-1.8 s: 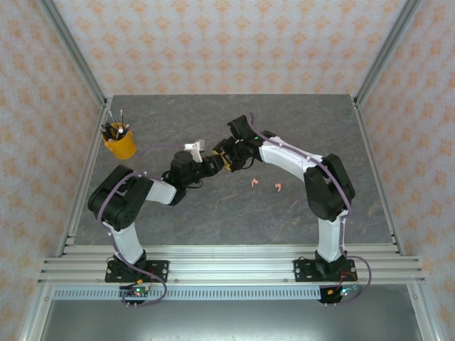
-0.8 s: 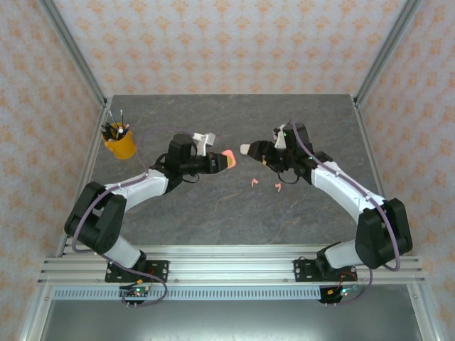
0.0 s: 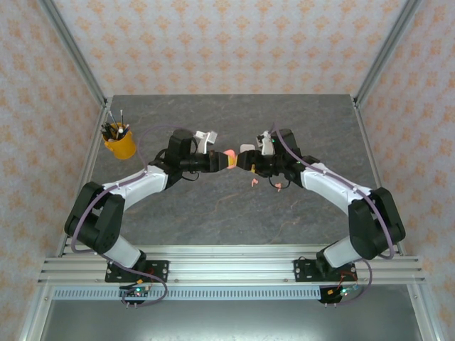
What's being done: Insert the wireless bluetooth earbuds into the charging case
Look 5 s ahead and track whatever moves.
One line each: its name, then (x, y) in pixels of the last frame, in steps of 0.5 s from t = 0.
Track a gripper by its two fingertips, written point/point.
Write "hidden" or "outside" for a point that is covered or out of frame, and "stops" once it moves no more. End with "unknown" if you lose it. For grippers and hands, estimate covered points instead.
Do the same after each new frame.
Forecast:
pink charging case: (230, 159) (231, 160) (231, 160) (230, 159) (231, 159) (232, 158) (234, 158) (235, 158) (237, 157) (240, 153) (243, 154)
robot's left gripper: (230, 162)/(233, 162) (230, 163)/(233, 163) (230, 163)/(233, 163) (231, 161)/(233, 161) (232, 162)/(234, 162) (234, 161)/(236, 161) (235, 161)/(237, 161) (236, 160)/(238, 160) (236, 162)/(239, 162) (224, 159)/(237, 161) (214, 147)/(228, 152)
robot's right gripper: (236, 163)/(246, 167) (245, 158)/(255, 163) (241, 159)/(250, 163) (239, 163)/(247, 167) (239, 161)/(245, 163) (239, 160)/(244, 163) (238, 162)/(242, 164) (240, 162)/(241, 162) (242, 163)/(242, 163) (247, 158)/(247, 158) (252, 155)/(252, 155)

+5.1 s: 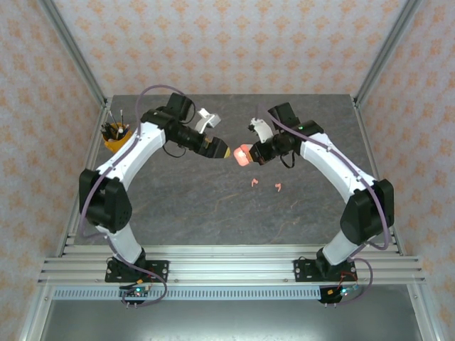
pink charging case: (243, 155) (238, 155) (233, 157) (232, 158) (231, 159) (231, 160) (231, 159) (231, 159) (232, 159) (232, 159) (226, 153)
robot's left gripper: (215, 150)/(229, 154) (222, 159)/(231, 161) (225, 161)/(230, 162) (226, 164)/(229, 165) (226, 166)/(229, 166) (227, 166)/(229, 165) (228, 165)/(230, 165) (229, 166)/(230, 166) (229, 166)/(230, 166) (230, 165)/(230, 164) (222, 157)/(225, 159)
robot's right gripper: (252, 156)/(252, 156) (246, 157)/(246, 157) (238, 156)/(239, 156) (239, 157)/(239, 157) (239, 158)/(239, 158) (239, 158)/(239, 158) (239, 157)/(239, 157) (238, 157)/(238, 157) (238, 157)/(238, 157) (252, 149)/(261, 144) (270, 152)/(281, 152)

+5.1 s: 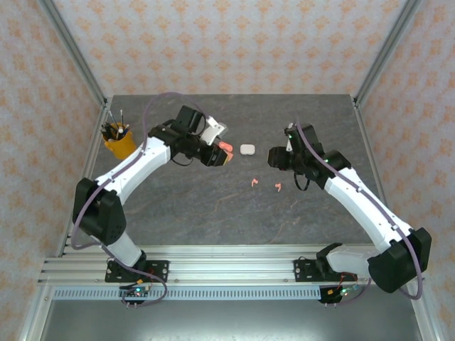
pink charging case: (225, 151) (212, 148) (218, 151) (220, 152) stops
robot's left gripper: (223, 157)/(226, 159) (211, 151)/(215, 153) (217, 154)/(221, 156) (222, 156)/(226, 159) stops
robot's right gripper: (272, 156)/(284, 157) (275, 168)/(285, 173) (269, 174)/(278, 179) (258, 170)/(268, 175) (256, 175)/(266, 180) (253, 179)/(264, 184) (251, 179)/(261, 184) (252, 180)/(260, 185) (254, 181)/(259, 184) (255, 178)/(260, 181) (257, 165)/(262, 167)

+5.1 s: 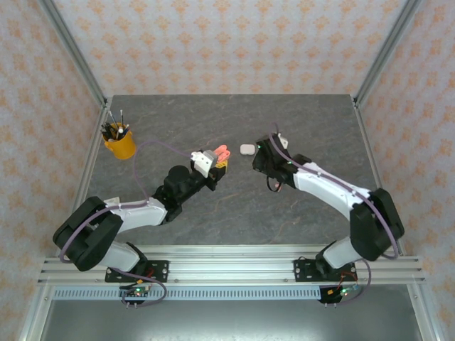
pink charging case: (221, 155) (227, 145) (234, 139) (236, 134) stops
robot's left gripper: (222, 158)/(226, 161) (228, 148)/(232, 152) (236, 142)/(240, 146) (239, 138)/(243, 141) stops
robot's right gripper: (259, 160)/(264, 162) (259, 134)/(264, 135) (247, 125)/(251, 125) (236, 132)/(240, 132) (234, 132)/(238, 132) (234, 132)/(238, 132) (233, 133)/(237, 133) (233, 135)/(237, 134) (233, 135)/(239, 134) (233, 134)/(241, 133) (261, 124)/(273, 127)

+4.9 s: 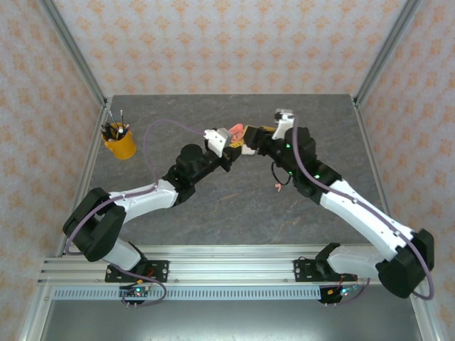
pink charging case: (237, 134) (232, 135) (227, 136) (226, 138) (227, 139) stops
pink earbud: (236, 137) (231, 139) (227, 141) (225, 142) (226, 143) stops
robot's left gripper: (238, 138)/(242, 141) (234, 139)/(238, 142) (228, 141)/(233, 144) stops
robot's right gripper: (247, 128)/(259, 128) (277, 149)/(291, 155) (276, 180)/(290, 183) (272, 182)/(285, 183) (273, 184)/(284, 185) (275, 184)/(284, 185) (275, 184)/(283, 185) (274, 185)/(281, 186) (275, 185)/(280, 185) (278, 177)/(283, 178) (281, 147)/(287, 147)

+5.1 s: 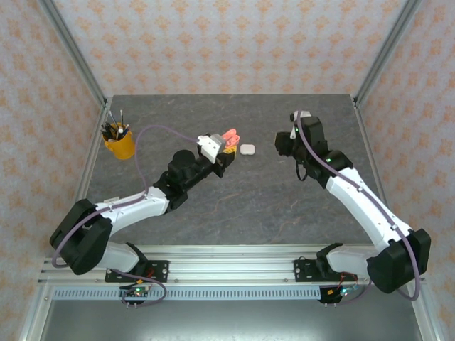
pink charging case: (230, 139) (236, 134) (240, 131) stops
pink earbud: (230, 143) (235, 138) (239, 135) stops
robot's left gripper: (231, 143)/(235, 146) (238, 137)/(243, 141) (241, 135)/(245, 138) stops
robot's right gripper: (280, 137)/(286, 137) (268, 110)/(275, 109) (248, 120)/(254, 117) (245, 122)/(250, 118) (244, 121)/(249, 118) (244, 123)/(248, 120) stops

